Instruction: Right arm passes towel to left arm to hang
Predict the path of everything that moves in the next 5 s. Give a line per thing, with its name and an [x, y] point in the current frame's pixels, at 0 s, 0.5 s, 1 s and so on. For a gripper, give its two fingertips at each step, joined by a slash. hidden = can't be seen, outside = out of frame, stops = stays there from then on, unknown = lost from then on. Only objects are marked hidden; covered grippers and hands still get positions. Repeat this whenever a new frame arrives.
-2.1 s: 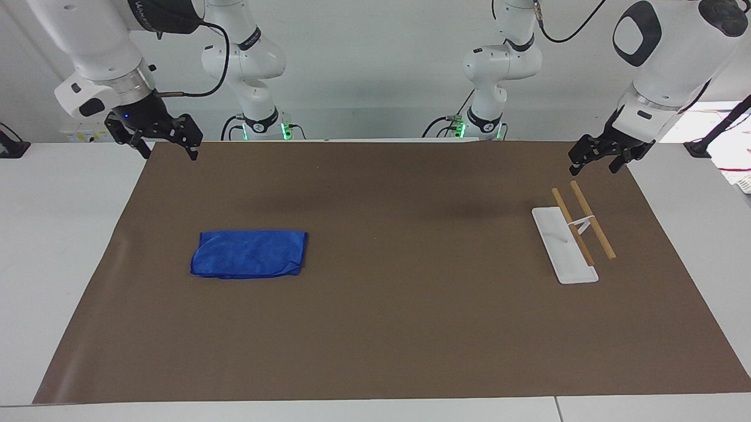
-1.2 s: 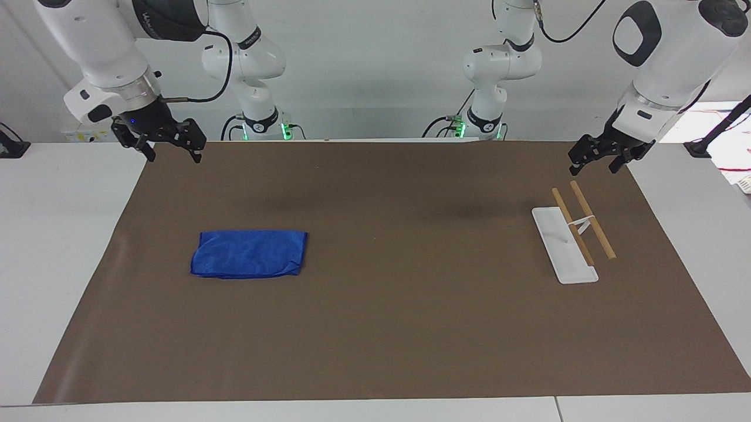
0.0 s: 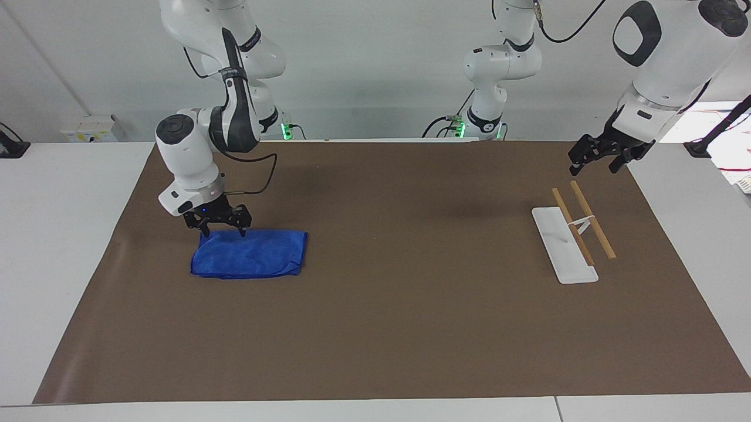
blue towel: [249, 254] [249, 254] [252, 257] [251, 250] [252, 231] [316, 219] [387, 205] [431, 190] [456, 188] [466, 187] [469, 185]
robot's left gripper: [575, 172]/[611, 170] [575, 172]/[611, 170] [575, 172]/[611, 170] [575, 172]/[611, 170] [575, 172]/[611, 170] [575, 172]/[611, 170] [575, 172]/[611, 170] [575, 172]/[611, 170] [572, 172]/[608, 169] [542, 176]/[572, 170] [519, 205]/[528, 186]
robot's right gripper: [210, 237]/[244, 236] [217, 257]/[250, 256] [232, 265]/[248, 264] [231, 253]/[236, 252] [237, 231]/[242, 231] [309, 216]/[314, 217] [388, 203]/[392, 204] [418, 189]/[421, 191] [450, 188]/[452, 189] [461, 182]/[463, 183] [460, 183]/[462, 184]

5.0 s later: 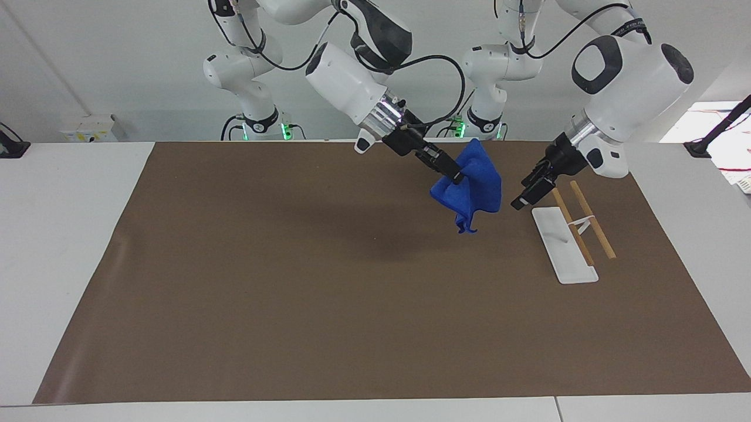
blue towel: [469, 185] [469, 185] [469, 185] [467, 185] [468, 186] [478, 195] [507, 205] [542, 214] [574, 221] [592, 227] [587, 230]
robot's left gripper: [518, 205]/[527, 186] [501, 221]/[496, 194] [486, 224]/[476, 194] [473, 223]/[468, 207] [475, 214]/[475, 213] [496, 210]/[496, 210] [529, 209]/[529, 208] [554, 208]/[553, 208] [611, 215]/[610, 214] [634, 217]/[633, 216] [632, 218]/[631, 217]
robot's right gripper: [460, 183]/[462, 184] [460, 183]/[463, 184] [460, 183]/[463, 184] [460, 184]/[462, 185] [459, 186]/[462, 187] [453, 186]/[463, 188] [380, 227]/[410, 226] [279, 243]/[316, 244] [204, 202]/[244, 205] [155, 156]/[198, 159] [156, 154]/[201, 157]

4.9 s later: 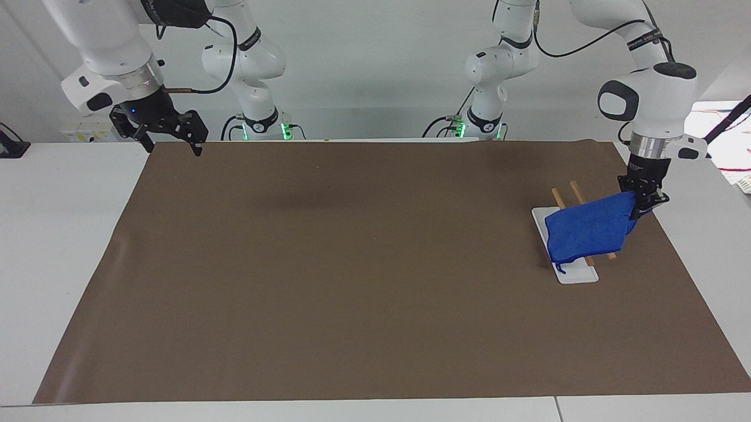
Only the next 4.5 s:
robot's left gripper: [635, 217]/[634, 217] [636, 221]/[622, 211] [655, 226]/[628, 204] [617, 232]/[613, 209] [584, 219]/[608, 205] [573, 180]/[609, 175] [567, 168]/[605, 167] stops

